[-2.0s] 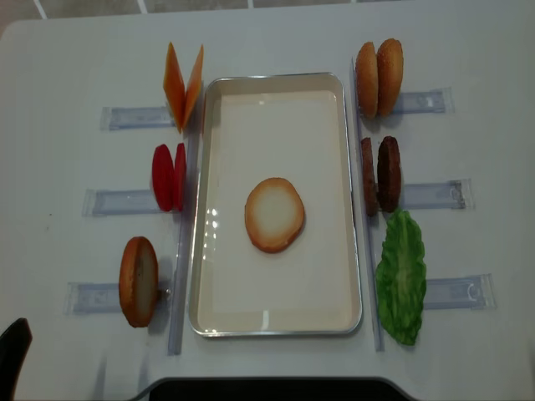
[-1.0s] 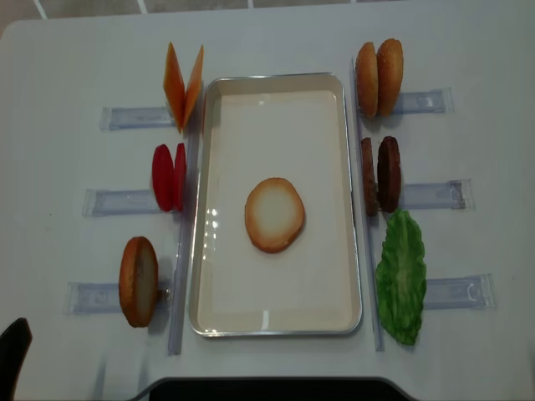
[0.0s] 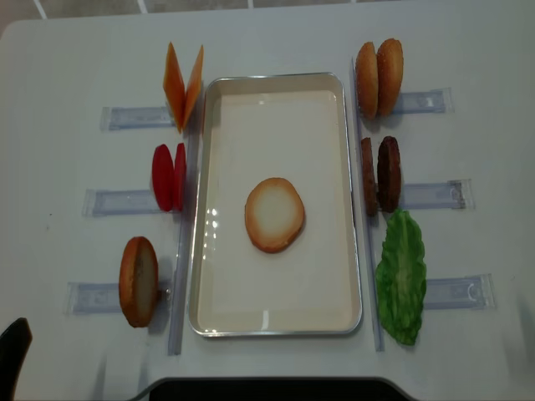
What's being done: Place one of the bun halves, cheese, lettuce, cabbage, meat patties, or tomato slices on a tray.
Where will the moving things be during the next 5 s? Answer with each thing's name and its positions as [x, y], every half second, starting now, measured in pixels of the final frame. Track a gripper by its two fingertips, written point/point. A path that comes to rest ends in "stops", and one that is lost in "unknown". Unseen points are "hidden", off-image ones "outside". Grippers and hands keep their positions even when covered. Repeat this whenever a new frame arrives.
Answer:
green lettuce leaf: [405, 267] [405, 267] [405, 267] [405, 267] [405, 267] [405, 267] [405, 267] [404, 267] [404, 265] [404, 226] [381, 193]
right gripper: outside outside outside outside [484, 266]/[509, 275] [452, 262]/[476, 268] [420, 258]/[442, 261] [399, 255]/[417, 255] [407, 250]/[416, 252] [408, 206]/[417, 209] [387, 167]/[398, 170]

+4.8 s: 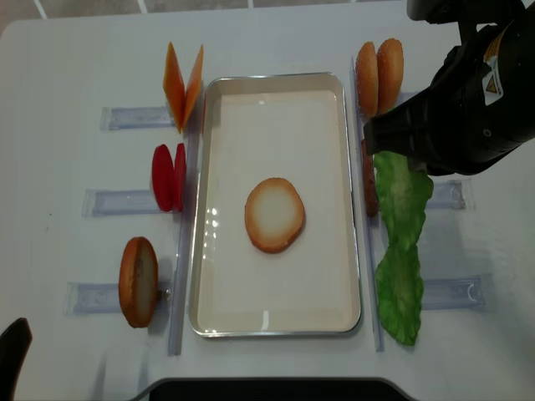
green lettuce leaf: [403, 191] [357, 193] [291, 184] [249, 183] [263, 201] [262, 200] [263, 196] [267, 201] [276, 214] [279, 219] [281, 220]
right gripper: [407, 166]/[417, 170] [365, 167]/[375, 170] [306, 164]/[315, 169] [263, 168]/[271, 174] [264, 185]/[271, 192] [267, 185]/[273, 192] [271, 181]/[278, 188] [271, 187]/[278, 193] [279, 210]/[298, 216] [279, 209]/[304, 215] [276, 199]/[304, 206]

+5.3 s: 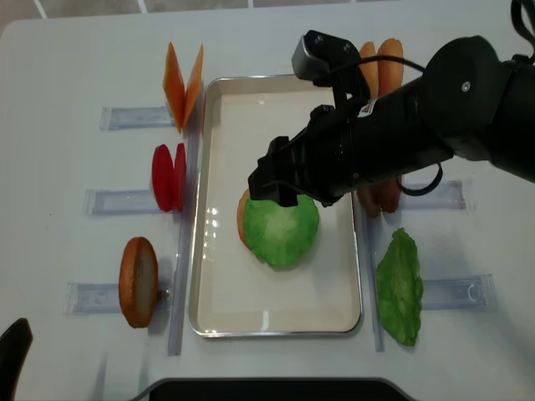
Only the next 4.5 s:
right gripper: [252, 194]/[286, 203] [315, 184]/[337, 193] [374, 190]/[396, 197] outside outside outside outside outside outside outside

